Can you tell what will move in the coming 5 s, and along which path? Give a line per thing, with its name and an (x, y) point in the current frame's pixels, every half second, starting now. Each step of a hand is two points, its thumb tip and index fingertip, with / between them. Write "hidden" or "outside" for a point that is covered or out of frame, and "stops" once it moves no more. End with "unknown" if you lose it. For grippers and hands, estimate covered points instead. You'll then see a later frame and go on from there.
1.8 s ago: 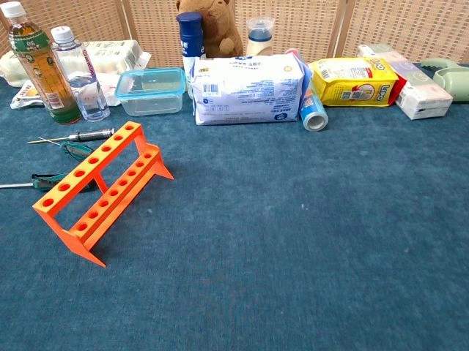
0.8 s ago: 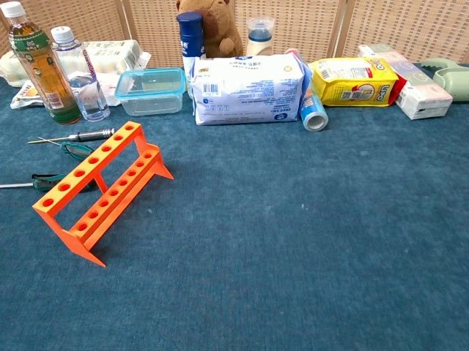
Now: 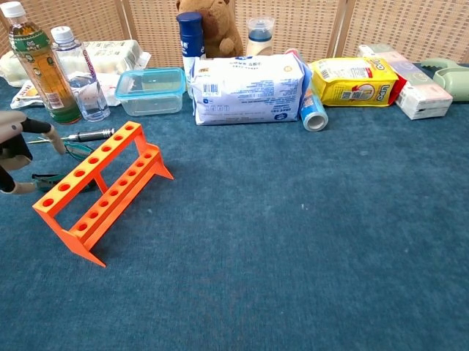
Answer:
large green and black screwdriver: (47, 183) (47, 183) (47, 183) (48, 181) (44, 166) (23, 129) (5, 115) (9, 129) (7, 163) (5, 174) (7, 166)
robot hand: (35, 187)/(63, 152) (47, 198)/(78, 161) (57, 203)/(88, 168) (63, 198)/(87, 170) (54, 178)/(75, 154) (35, 152)/(57, 127) outside outside outside outside outside

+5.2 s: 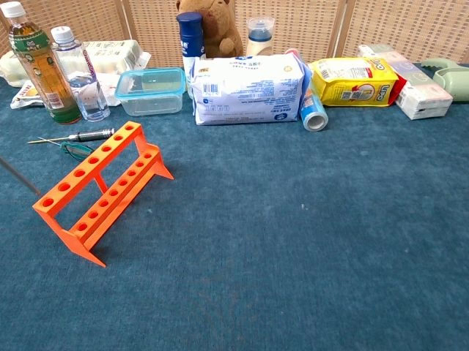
large green and black screwdriver: (7, 166) (8, 164) (8, 159) (9, 156) (9, 153) (8, 156) (8, 162) (8, 163) (7, 163) (9, 166) (17, 175)

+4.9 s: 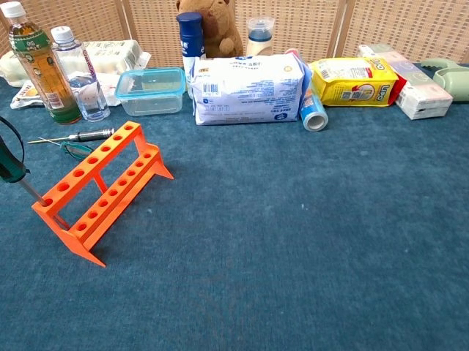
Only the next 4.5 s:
large green and black screwdriver: (16, 174) (19, 181) (25, 180) (28, 197) (26, 203) (26, 205) (26, 205) (26, 204) (27, 195) (31, 186)
robot hand: outside outside (0, 139)/(18, 105) (0, 91)/(7, 26) outside outside outside outside (0, 142)/(31, 55) (0, 110)/(25, 27)

